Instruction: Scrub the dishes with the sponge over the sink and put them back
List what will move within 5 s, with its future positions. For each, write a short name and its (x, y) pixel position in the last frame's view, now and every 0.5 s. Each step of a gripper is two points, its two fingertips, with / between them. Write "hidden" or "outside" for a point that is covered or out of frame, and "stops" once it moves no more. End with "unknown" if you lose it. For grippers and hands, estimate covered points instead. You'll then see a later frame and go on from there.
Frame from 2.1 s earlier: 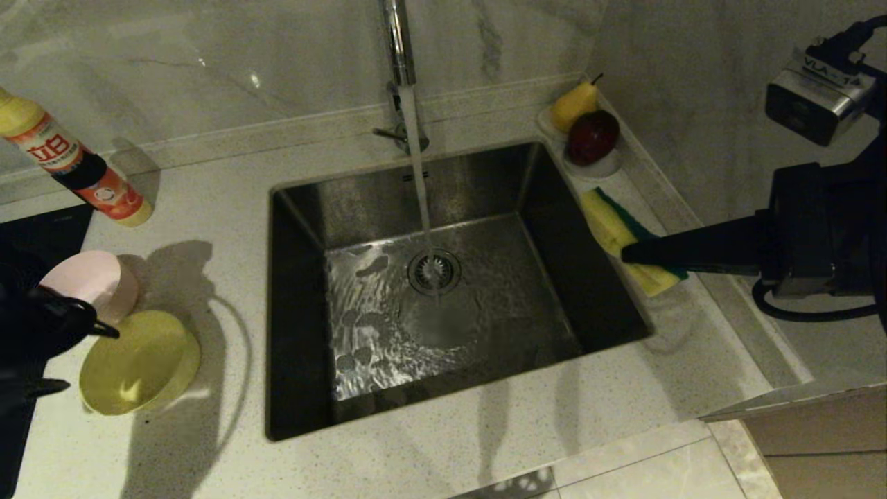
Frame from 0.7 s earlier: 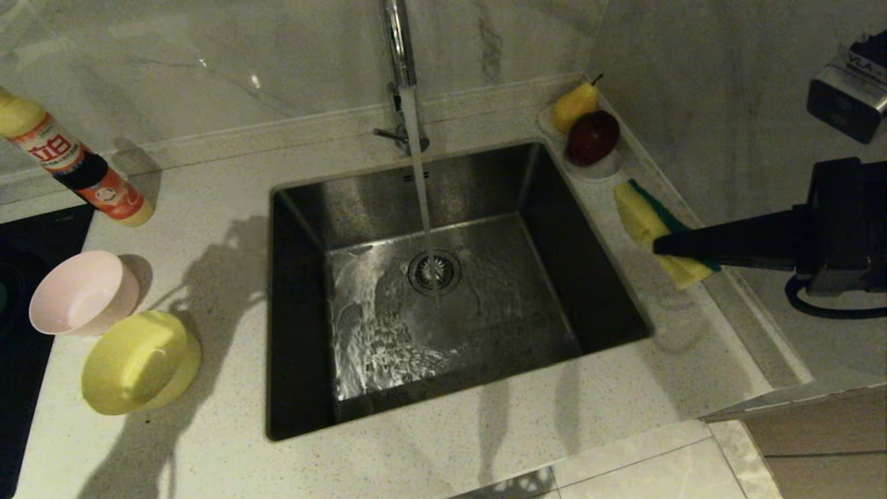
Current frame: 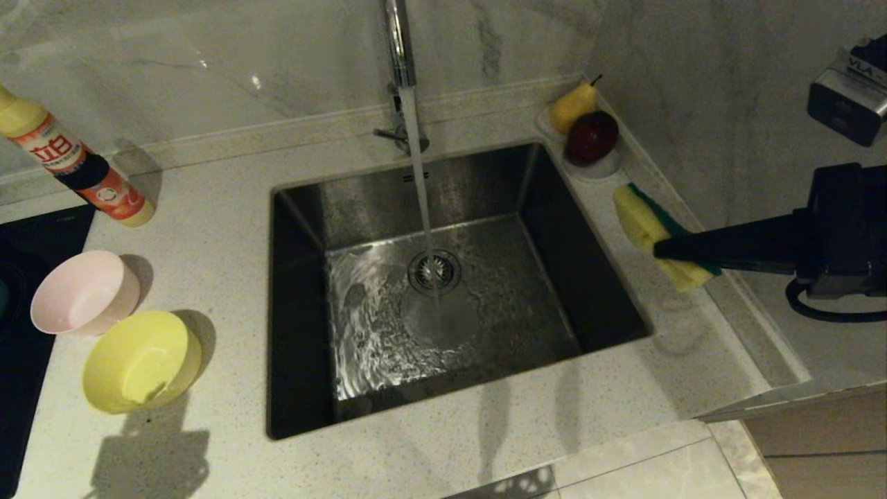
yellow and green sponge: (667, 238) (681, 228) (689, 242) (700, 284) (716, 317) (708, 329) (688, 337) (679, 332) (676, 322) (670, 316) (669, 312)
robot's right gripper: (660, 255)/(661, 256) (675, 247)/(676, 248) (685, 257)/(686, 257) (697, 306)/(698, 305) (719, 336)/(720, 335) (715, 349)/(717, 349) (690, 357)/(691, 356) (685, 347)/(687, 346) (680, 339)/(682, 338) (674, 334)/(675, 333) (671, 324)/(672, 323)

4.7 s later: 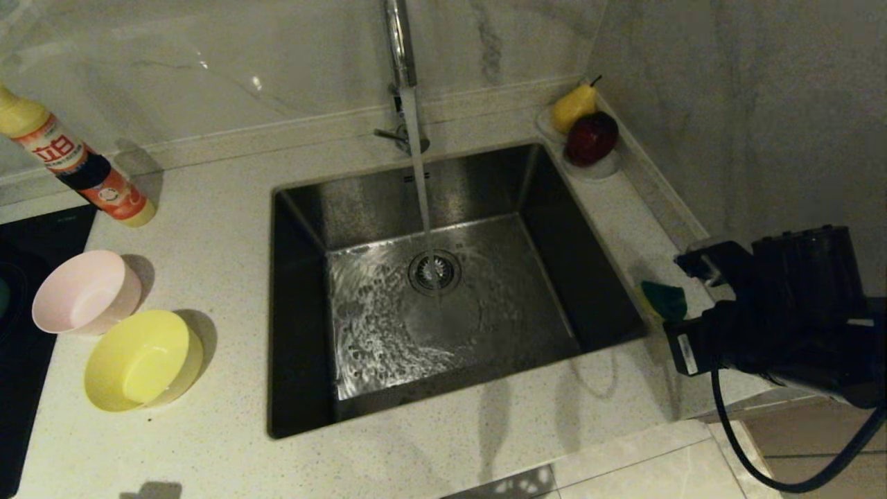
robot's right gripper: (670, 330)/(671, 329) (673, 323)/(674, 323) (662, 328)/(685, 322) (638, 323)/(690, 312) (617, 328)/(680, 319) (617, 311)/(685, 304) (618, 327)/(687, 320) (620, 340)/(690, 331) (618, 330)/(688, 324) (622, 352)/(692, 344) (624, 344)/(694, 338)

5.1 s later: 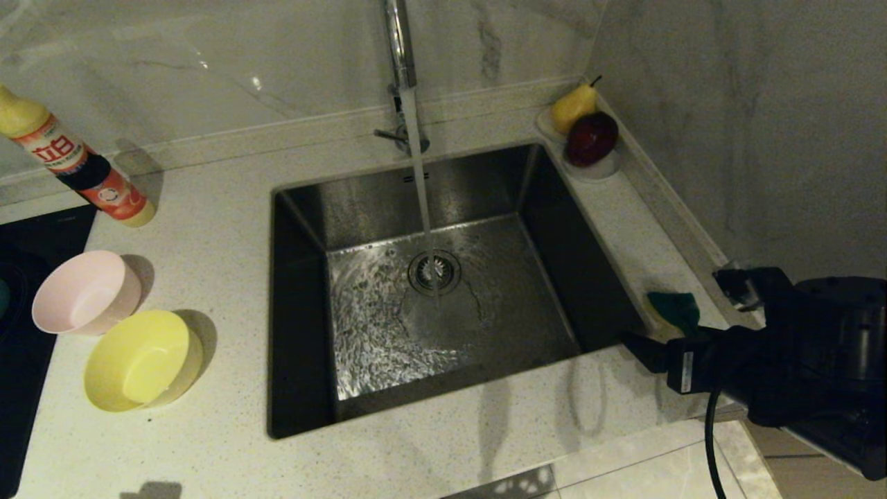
robot's right gripper: (624, 339)/(694, 334) (632, 347)/(703, 332) (627, 321)/(700, 306) (648, 306)/(708, 290) (713, 304)/(714, 303) (822, 425)/(822, 423) outside outside outside outside outside

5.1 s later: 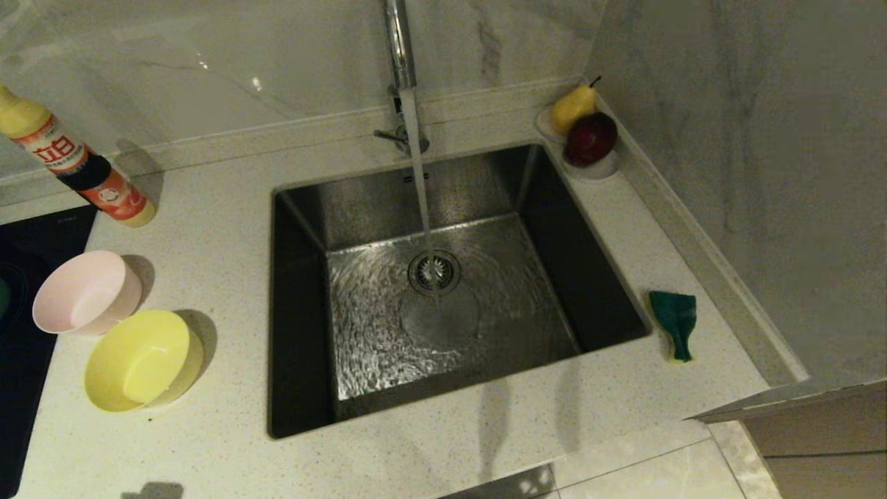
robot's left gripper: outside outside outside (213, 188)/(214, 187) (347, 220)/(348, 219) (370, 202)/(370, 201) (374, 175)/(375, 174) (381, 163)/(381, 162) (382, 149)/(383, 148) (385, 141)/(386, 140) (385, 130)/(385, 129)

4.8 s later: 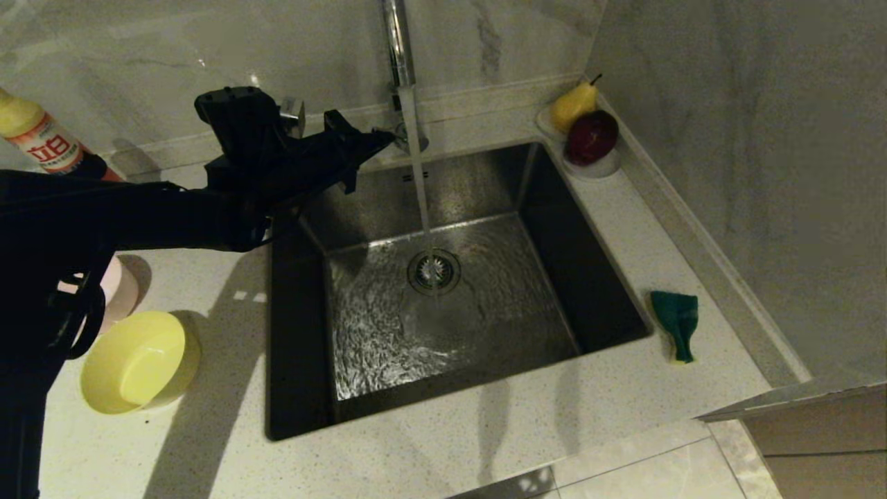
robot's left gripper: (387, 136)/(387, 136) (379, 125)/(379, 124) (373, 121)/(373, 121) (355, 113)/(355, 112) (250, 148)/(251, 147) (19, 160)/(21, 160) outside outside outside outside/(29, 306) outside/(73, 320)

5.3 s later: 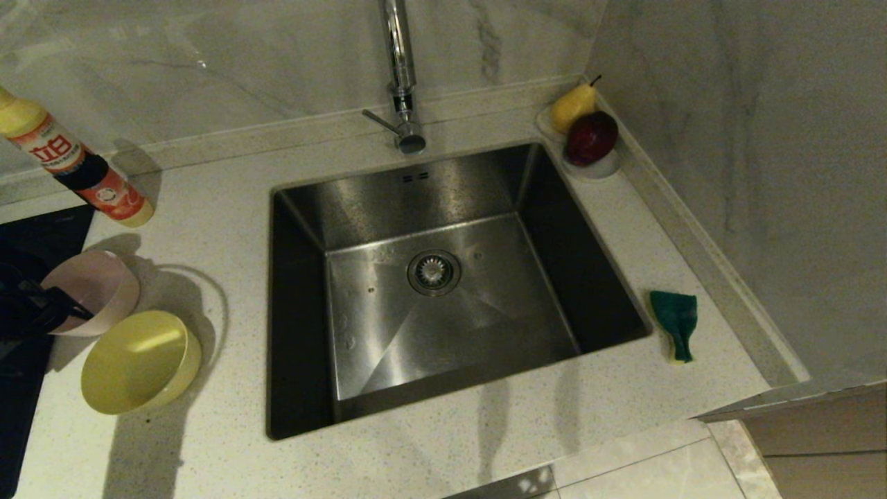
pink bowl: (86, 294) (86, 294) (88, 293) (84, 293) (54, 274) (40, 256) (88, 312) (110, 338) (117, 345) (123, 352) (128, 355)
robot's left gripper: (11, 374)/(85, 318) (32, 376)/(102, 315) (48, 365)/(89, 329) (55, 333)/(56, 333) outside outside (46, 358)/(47, 357) (82, 375)/(83, 375) (76, 372)/(77, 371) (78, 380)/(80, 379) (42, 384)/(94, 348)

